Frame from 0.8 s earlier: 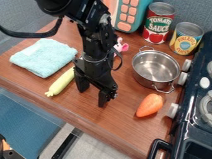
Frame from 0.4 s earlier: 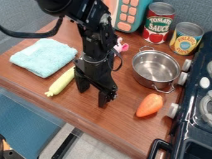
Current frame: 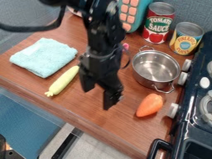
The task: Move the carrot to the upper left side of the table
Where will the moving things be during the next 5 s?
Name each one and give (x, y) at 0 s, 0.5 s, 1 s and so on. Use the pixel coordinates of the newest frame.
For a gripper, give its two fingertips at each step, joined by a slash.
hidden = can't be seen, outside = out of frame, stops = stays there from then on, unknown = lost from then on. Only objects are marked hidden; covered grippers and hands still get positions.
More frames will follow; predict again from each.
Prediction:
orange toy carrot: (150, 105) (150, 105) (150, 105) (148, 105) (144, 102) (124, 76) (100, 43) (84, 30) (70, 27) (64, 25) (65, 25)
black robot gripper: (87, 91)/(107, 109) (124, 89)/(145, 110) (132, 96)/(152, 117) (136, 100)/(152, 119) (134, 100)/(149, 116) (116, 76)/(131, 88) (92, 45)/(108, 53) (76, 33)/(92, 38) (62, 31)/(77, 34) (57, 30)/(71, 31) (53, 27)/(74, 29)

